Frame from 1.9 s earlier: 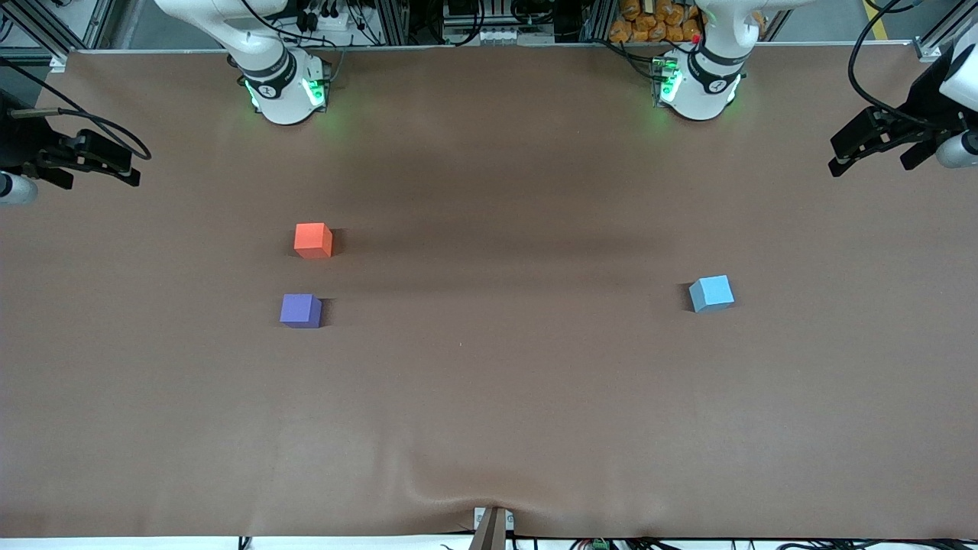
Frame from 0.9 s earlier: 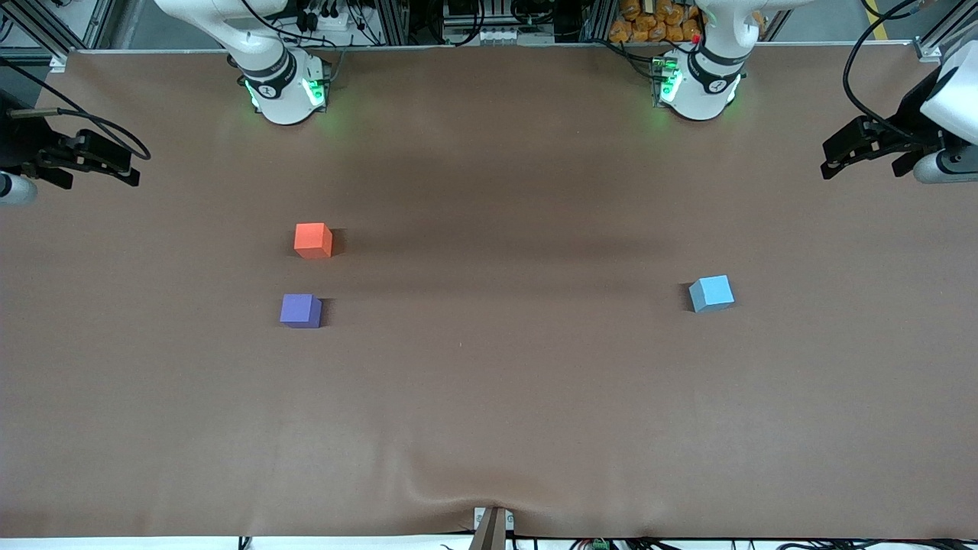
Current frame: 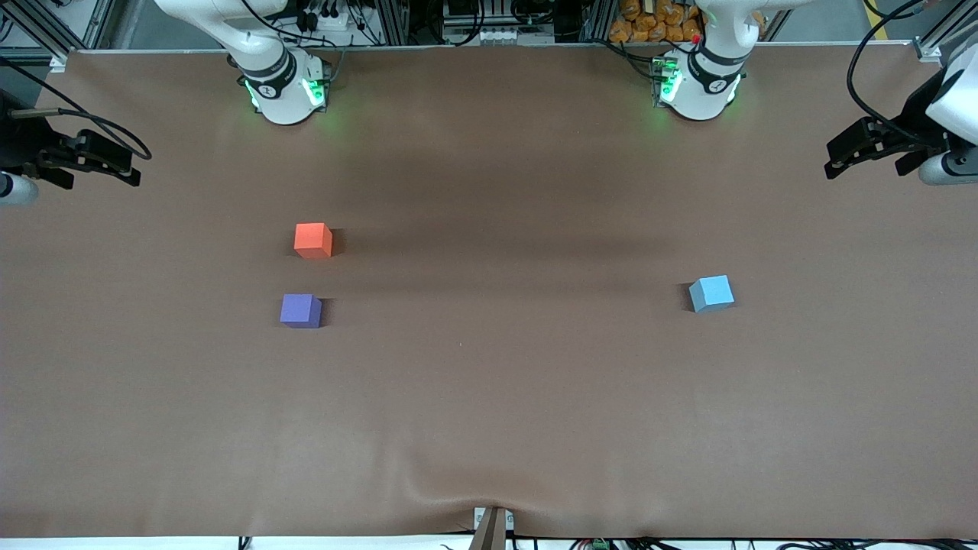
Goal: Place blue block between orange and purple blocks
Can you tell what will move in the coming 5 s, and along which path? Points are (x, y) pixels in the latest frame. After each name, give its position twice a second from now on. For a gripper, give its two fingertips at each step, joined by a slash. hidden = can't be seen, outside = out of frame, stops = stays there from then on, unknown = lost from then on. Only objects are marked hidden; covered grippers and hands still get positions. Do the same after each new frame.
light blue block: (711, 293) (711, 293) (711, 293) (711, 293) (711, 293) (711, 293) (711, 293) (711, 293) (711, 293) (675, 291) hidden
robot's left gripper: (830, 173)/(896, 168) (828, 175)/(893, 171) (827, 176)/(892, 171) (815, 187)/(878, 183) (780, 225)/(834, 221) (738, 263)/(783, 259) (721, 282)/(761, 278) (706, 286)/(745, 283) (695, 290)/(728, 288) (666, 286)/(690, 288) (548, 266)/(574, 270)

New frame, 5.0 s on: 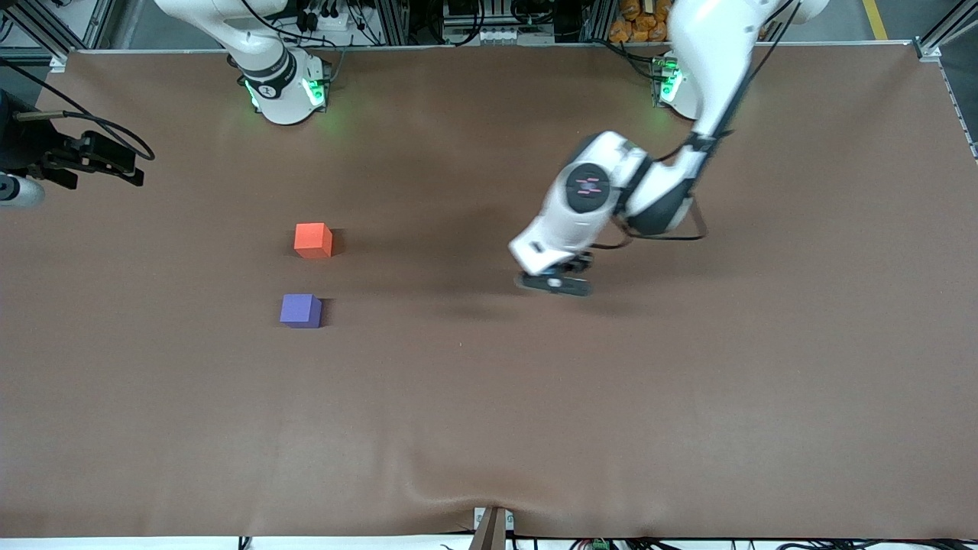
light blue block: hidden hidden hidden hidden (477, 270) (477, 270) (477, 270) (477, 270) (477, 270) (439, 269) (366, 259)
robot's left gripper: (536, 264)/(562, 268) (464, 264)/(489, 266) (465, 266)/(489, 265) (454, 278)/(497, 273) (543, 273)/(595, 259) (701, 289)/(756, 275) (803, 276)/(860, 264) (816, 248)/(873, 238) (806, 231)/(863, 221) (803, 230)/(859, 221) (798, 238)/(855, 230)
robot's right gripper: (79, 183)/(140, 180) (94, 195)/(153, 192) (141, 229)/(195, 225) (192, 240)/(241, 242) (281, 237)/(329, 242) (400, 244)/(445, 242) (444, 261)/(485, 259) (456, 267)/(496, 264) (466, 269)/(495, 265) (429, 264)/(455, 263) (328, 251)/(353, 250)

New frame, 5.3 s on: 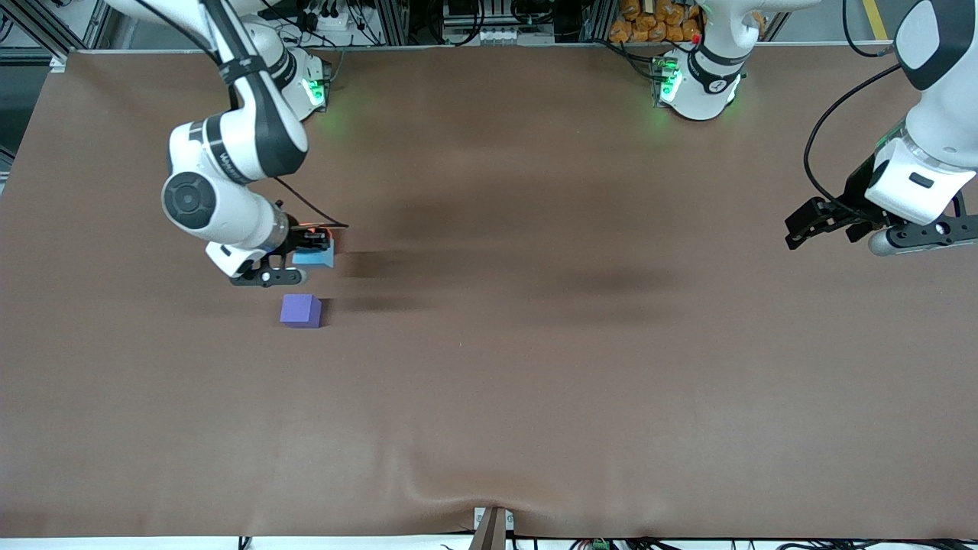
light blue block: (313, 252) (307, 259) (303, 266) (306, 270) stops
robot's left gripper: (792, 244)/(848, 236) (787, 243)/(843, 236) (779, 240)/(835, 234) (775, 239)/(832, 233) (776, 244)/(833, 238) (779, 244)/(837, 238) (779, 244)/(837, 239) (782, 244)/(841, 239) (785, 243)/(844, 237) (781, 239)/(841, 233) (787, 211)/(850, 206)
robot's right gripper: (301, 246)/(324, 246) (286, 256)/(308, 255) (289, 260)/(310, 259) (292, 265)/(314, 265) (296, 268)/(317, 268) (297, 269)/(319, 268) (284, 261)/(323, 260) (215, 249)/(264, 246) (109, 216)/(167, 215) (71, 192)/(133, 188) (81, 189)/(141, 183)

